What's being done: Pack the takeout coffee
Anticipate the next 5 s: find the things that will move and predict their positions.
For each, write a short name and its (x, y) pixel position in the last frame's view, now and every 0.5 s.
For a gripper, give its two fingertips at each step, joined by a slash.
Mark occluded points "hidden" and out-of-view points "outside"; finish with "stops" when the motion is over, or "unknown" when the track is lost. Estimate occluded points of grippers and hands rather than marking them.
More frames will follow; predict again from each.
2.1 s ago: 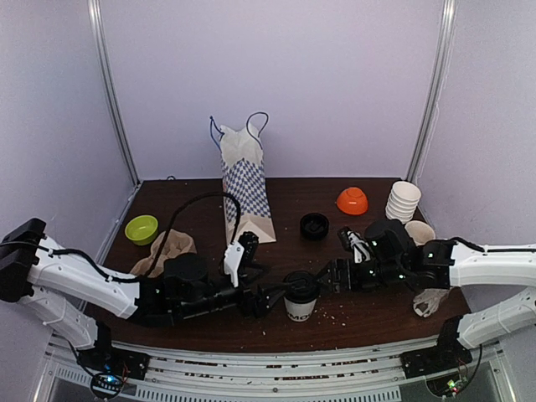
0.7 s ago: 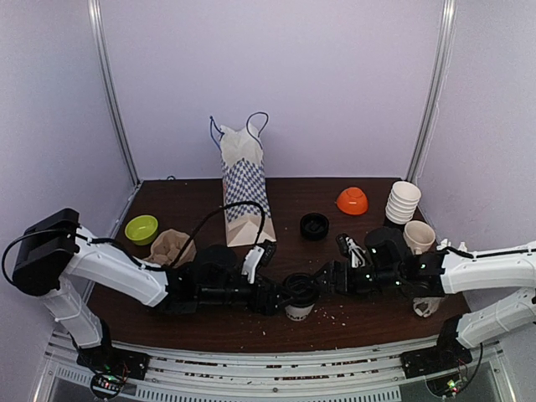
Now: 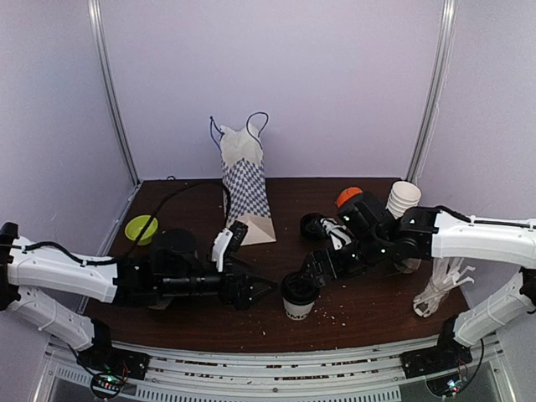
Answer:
white coffee cup with black lid: (299, 296) (299, 296) (299, 296) (304, 291) (333, 261) (365, 246) stops
robot's left gripper: (256, 269)/(276, 285) (225, 262)/(248, 277) (223, 265)/(247, 280) (224, 266)/(248, 281) (223, 265)/(247, 280) (221, 262)/(245, 277) (216, 262)/(241, 277) (194, 230)/(224, 239) (135, 237)/(159, 233) (138, 254)/(156, 251) (143, 250)/(158, 249)
robot's right gripper: (297, 279)/(326, 273) (287, 295)/(318, 278) (287, 296)/(317, 278) (289, 294)/(314, 278) (317, 259)/(343, 248) (359, 235)/(384, 231) (354, 240)/(384, 236) (335, 209)/(366, 206) (258, 254)/(286, 249) (242, 260)/(269, 253) (248, 264)/(274, 256)

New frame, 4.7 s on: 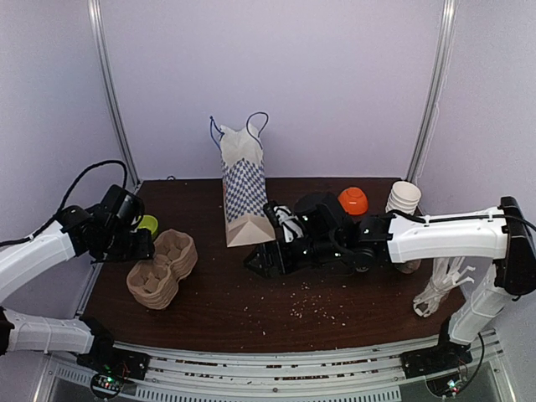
single cardboard cup carrier: (162, 263) (162, 263) (162, 263) (162, 263) (162, 263) (161, 262) (160, 261) (159, 260) (160, 256) (161, 252) (157, 252)
robot's left gripper: (137, 251)/(153, 249) (148, 249)/(159, 249) (153, 247)/(154, 247) (146, 242)/(158, 242) (153, 247)/(158, 247) (153, 245)/(155, 245) (151, 243)/(153, 243) (152, 243)/(153, 243) (152, 237)/(153, 237) stops
robot's right gripper: (244, 264)/(271, 257) (250, 265)/(276, 257) (250, 265)/(276, 257) (250, 265)/(276, 257) (250, 265)/(277, 257) (250, 265)/(277, 257) (248, 268)/(275, 260) (247, 267)/(274, 259) (246, 268)/(273, 260) (242, 269)/(269, 262) (229, 266)/(257, 261)

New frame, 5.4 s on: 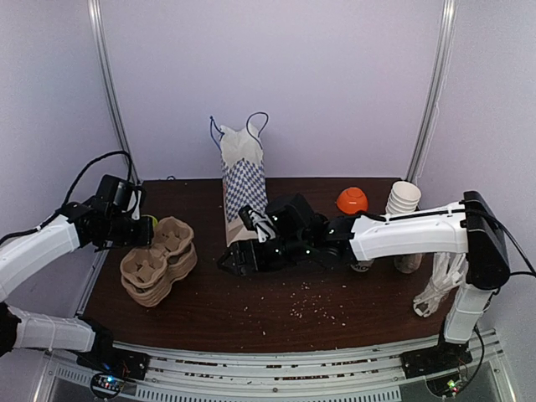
stack of cardboard cup carriers: (159, 268) (158, 268) (158, 268) (159, 268) (177, 272) (194, 278) (206, 282) stops
single cardboard cup carrier: (157, 253) (157, 262) (157, 262) (158, 262) (176, 267) (193, 273) (205, 277) stops
robot's left gripper: (151, 235)/(152, 235) (138, 240)/(160, 240) (136, 243)/(160, 240) (143, 253)/(165, 248) (165, 263)/(182, 256) (196, 273)/(212, 267) (178, 252)/(200, 244) (148, 270)/(169, 256) (143, 282)/(164, 267) (142, 286)/(163, 270) (142, 286)/(163, 271)
robot's right gripper: (218, 265)/(245, 263) (196, 257)/(220, 267) (177, 252)/(197, 269) (179, 256)/(190, 266) (205, 252)/(215, 259) (232, 243)/(245, 249) (215, 280)/(231, 271) (185, 315)/(195, 301) (192, 309)/(199, 296) (190, 314)/(198, 299) (191, 313)/(198, 302)

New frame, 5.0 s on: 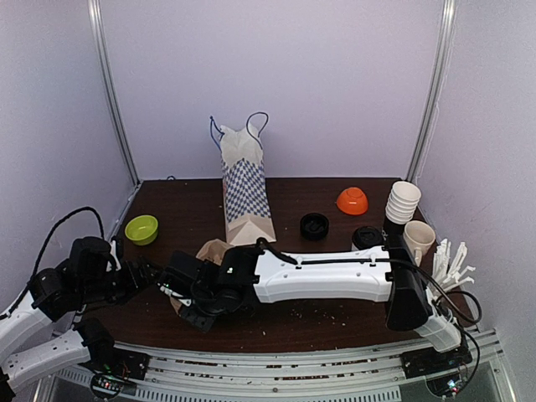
stack of cardboard cup carriers: (204, 282) (205, 282) (207, 281) (210, 277) (217, 273) (218, 273) (219, 272) stops
single cardboard cup carrier: (204, 277) (205, 277) (207, 276) (210, 272) (217, 267) (217, 266) (219, 265) stops
robot's left gripper: (142, 286)/(163, 271) (142, 287)/(163, 272) (143, 287)/(163, 272) (146, 290)/(166, 275) (158, 298)/(176, 284) (165, 294)/(181, 279) (167, 294)/(184, 279) (170, 295)/(187, 280) stops
robot's right gripper: (191, 313)/(198, 302) (188, 312)/(196, 300) (190, 308)/(196, 300) (192, 302)/(197, 295) (197, 291)/(202, 286) (195, 289)/(201, 284) (195, 290)/(202, 285) (193, 289)/(203, 280) (197, 296)/(206, 287) (200, 293)/(203, 290) (199, 291)/(201, 289)

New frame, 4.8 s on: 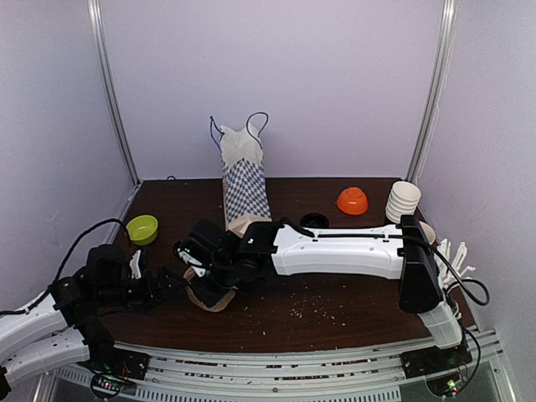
single cardboard cup carrier: (222, 265) (222, 265) (222, 262) (222, 260) (222, 260) (222, 258) (221, 255) (220, 243) (243, 212) (300, 243) (327, 254)
robot's left gripper: (169, 296)/(187, 283) (169, 298)/(187, 284) (170, 296)/(187, 283) (171, 295)/(188, 282) (172, 294)/(189, 281) (171, 296)/(188, 283) (171, 297)/(188, 284) (169, 299)/(188, 286) (162, 288)/(183, 276) (161, 248)/(186, 243) (223, 250)/(251, 263)
robot's right gripper: (200, 292)/(202, 289) (199, 291)/(201, 289) (200, 287)/(202, 287) (199, 288)/(200, 287) (200, 287)/(201, 287) (200, 282)/(200, 282) (198, 280)/(199, 280) (200, 261)/(201, 261) (217, 229)/(218, 228) (289, 258)/(289, 258) (301, 258)/(302, 258)

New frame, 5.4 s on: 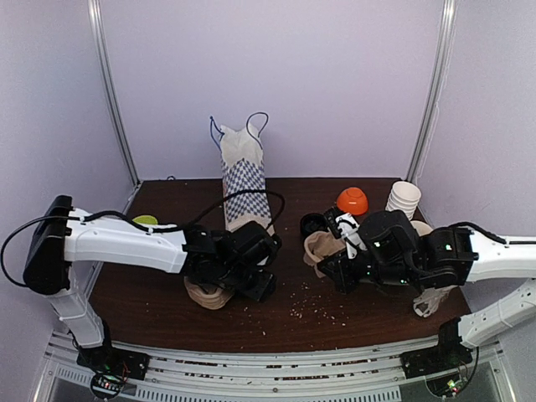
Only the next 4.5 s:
stack of cardboard cup carriers: (222, 270) (193, 262) (168, 256) stops
single cardboard cup carrier: (340, 254) (338, 253) (336, 253) (335, 253) (332, 250) (330, 249) (331, 252) (335, 261) (328, 279) (318, 293)
blue checkered paper bag: (246, 187) (246, 187) (246, 187) (246, 187) (246, 187) (244, 190) (246, 189) (256, 205) (262, 217) (262, 219)
robot's left gripper: (257, 281)/(273, 289) (223, 271)/(239, 274) (179, 275)/(198, 276) (190, 205)/(222, 202) (201, 159)/(232, 152) (213, 165)/(231, 163) (223, 166)/(225, 166) (239, 163)/(239, 163) (239, 193)/(239, 193) (238, 206)/(238, 206)
robot's right gripper: (320, 265)/(320, 265) (319, 263)/(320, 262) (316, 262)/(316, 262) (314, 263)/(315, 263) (310, 259)/(311, 259) (309, 260)/(310, 260) (312, 263)/(313, 263) (319, 271)/(320, 271) (318, 303)/(318, 302) (305, 329)/(311, 320)

